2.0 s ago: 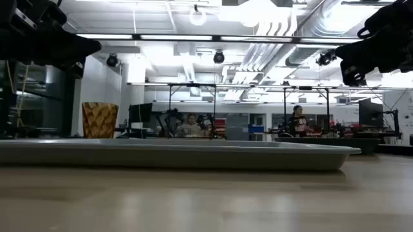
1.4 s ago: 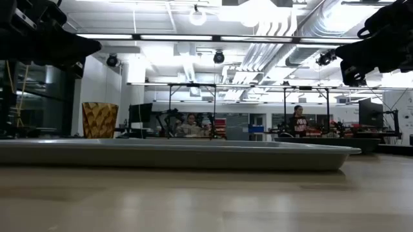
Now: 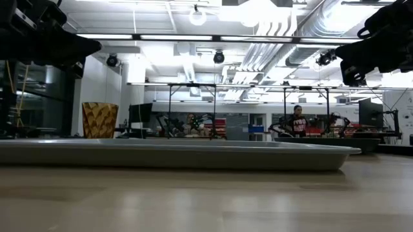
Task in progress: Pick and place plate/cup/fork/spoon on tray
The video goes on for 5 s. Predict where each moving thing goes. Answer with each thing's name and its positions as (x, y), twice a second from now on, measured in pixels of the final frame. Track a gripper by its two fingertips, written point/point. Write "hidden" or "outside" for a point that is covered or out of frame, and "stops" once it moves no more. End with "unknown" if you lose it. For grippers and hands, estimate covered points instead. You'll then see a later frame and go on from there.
amber faceted cup: (100, 124) (100, 124) (100, 124) (100, 124) (100, 124) (100, 124) (100, 124) (100, 124) (100, 124) (105, 122) (114, 117)
robot's left gripper: (101, 47)/(101, 47) (101, 47)/(101, 47) (101, 47)/(101, 47) (101, 47)/(101, 47) (101, 47)/(101, 47) (101, 44)/(101, 44) (120, 50)/(122, 47) (109, 88)/(118, 85) (107, 111)/(117, 110) (108, 115)/(110, 115) (139, 71)/(139, 71)

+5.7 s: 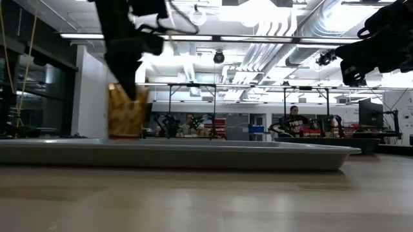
amber faceted cup: (127, 111) (121, 117) (118, 121) stops
robot's left gripper: (131, 100)/(131, 100) (126, 105)/(126, 105) (126, 104)/(127, 103) (153, 56)/(156, 51) (170, 29)/(172, 21) stops
robot's right gripper: (337, 53)/(337, 53) (337, 53)/(337, 53) (337, 53)/(337, 53) (337, 53)/(337, 53) (337, 53)/(337, 53) (337, 53)/(337, 53) (334, 37)/(334, 37) (309, 28)/(309, 28) (311, 121)/(315, 121) (314, 135)/(319, 134) (321, 147)/(324, 145)

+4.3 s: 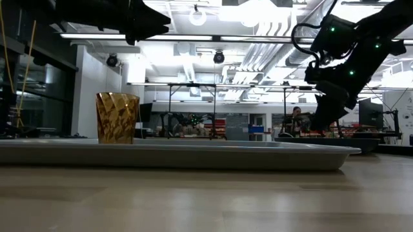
dark blue plate: (327, 145) (327, 145) (327, 143) (263, 133) (210, 131) (194, 143) (190, 143) stops
robot's left gripper: (168, 29)/(170, 22) (169, 29)/(170, 22) (169, 29)/(170, 22) (169, 29)/(170, 22) (169, 29)/(170, 21) (168, 30)/(170, 21) (169, 27)/(170, 17) (158, 23)/(154, 12) (63, 46)/(22, 23) outside outside
robot's right gripper: (312, 130)/(317, 130) (319, 146)/(324, 143) (315, 139)/(316, 139) (256, 74)/(256, 74) (236, 129)/(236, 129) (215, 142)/(214, 141) (216, 136)/(211, 134) (267, 82)/(258, 86) (291, 62)/(286, 72) stops

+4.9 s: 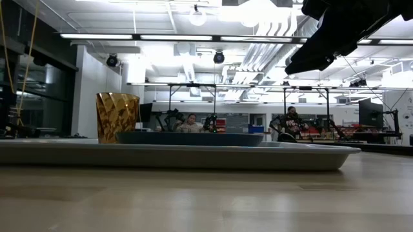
fork with wooden handle: hidden hidden hidden hidden hidden (225, 24) (230, 30) (237, 37) (247, 58) (252, 71) (249, 73)
robot's left gripper: outside outside outside outside outside outside outside outside (206, 28)/(205, 25) (215, 49)/(217, 46) (226, 48)/(229, 45)
robot's right gripper: (292, 61)/(286, 71) (292, 61)/(286, 71) (293, 61)/(287, 71) (295, 34)/(282, 50) outside/(250, 2) outside/(219, 12) outside (233, 31)/(233, 31) (265, 65)/(265, 65) (251, 78)/(251, 78) (249, 78)/(249, 78)

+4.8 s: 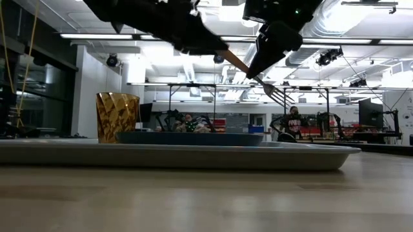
fork with wooden handle: (250, 73) (248, 73) (241, 75) (219, 66) (202, 30) (206, 1) (229, 1) hidden hidden (298, 87) (298, 107)
robot's left gripper: (225, 50)/(228, 46) (226, 49)/(227, 47) (223, 51)/(223, 51) (201, 47)/(201, 46) (172, 6)/(173, 3) (202, 3)/outside (210, 3)/outside (208, 11)/(211, 2) outside outside outside
robot's right gripper: (249, 77)/(249, 77) (249, 78)/(249, 78) (248, 78)/(248, 78) (262, 77)/(260, 74) (262, 48)/(263, 56) (249, 2)/(252, 12) outside outside (278, 26)/(278, 26) (276, 61)/(276, 61) (278, 93)/(278, 93)

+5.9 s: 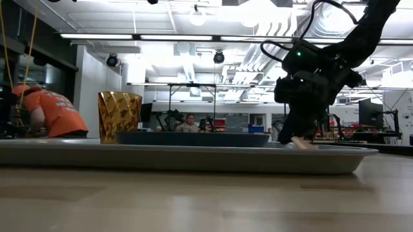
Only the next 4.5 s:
robot's left gripper: outside outside outside outside outside (159, 9)/outside (154, 5)/outside (157, 19)/outside (38, 60)/outside outside
robot's right gripper: (281, 137)/(281, 142) (280, 139)/(281, 145) (285, 125)/(286, 131) (263, 67)/(260, 76) (257, 53)/(254, 59) (255, 50)/(253, 57) stops

